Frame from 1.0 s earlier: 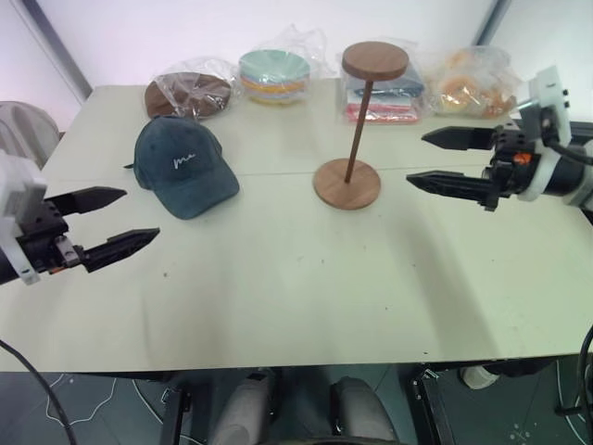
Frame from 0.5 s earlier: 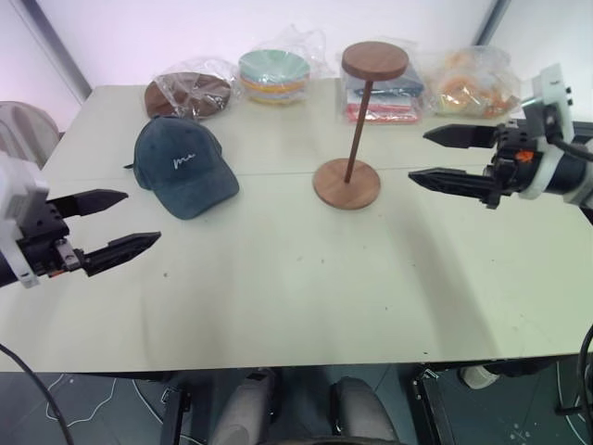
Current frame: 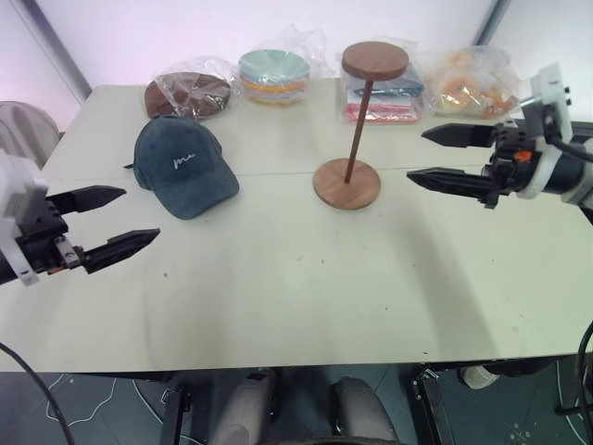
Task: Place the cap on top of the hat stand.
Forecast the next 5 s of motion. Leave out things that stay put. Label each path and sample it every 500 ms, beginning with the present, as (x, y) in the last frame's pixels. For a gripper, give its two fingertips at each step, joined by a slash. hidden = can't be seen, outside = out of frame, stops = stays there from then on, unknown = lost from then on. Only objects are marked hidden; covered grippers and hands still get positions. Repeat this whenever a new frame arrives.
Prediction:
left gripper: (126, 191)/(160, 230) (147, 195)/(180, 236) (169, 196)/(188, 235) (179, 195)/(191, 229) (179, 187)/(188, 218) (177, 184)/(187, 214) (179, 191)/(183, 201) (181, 191)/(184, 196) (182, 188)/(186, 193) (181, 190)/(185, 194) (179, 193)/(183, 197)

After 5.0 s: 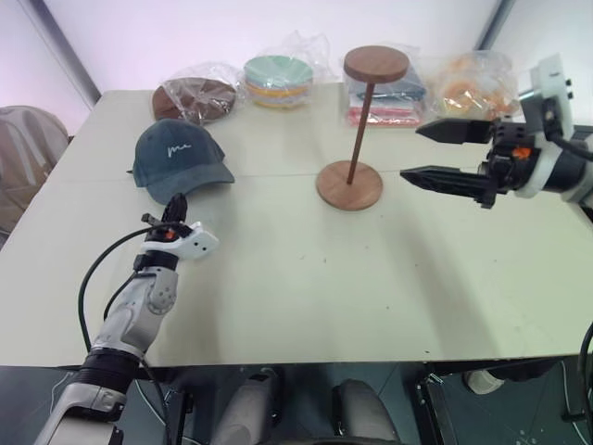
dark teal baseball cap: (179, 160) (189, 125) (212, 52) (287, 15) (348, 4) (385, 26) (375, 62) (375, 82) (375, 102) (371, 113) (366, 115)
left gripper: (179, 193)/(183, 197) (190, 153)/(194, 158) (212, 87)/(216, 92) (276, 52)/(279, 57) (331, 42)/(334, 48) (365, 76)/(368, 81) (356, 113)/(360, 119) (355, 130)/(361, 143) (353, 146)/(361, 167) (323, 140)/(340, 180) (281, 142)/(308, 185)
right gripper: (415, 131)/(399, 172) (415, 130)/(400, 171) (425, 123)/(407, 164) (463, 112)/(441, 149) (487, 112)/(464, 148) (489, 121)/(465, 154) (487, 121)/(463, 155) (485, 122)/(462, 156) (484, 123)/(461, 157) (481, 120)/(458, 155) (477, 115)/(454, 153)

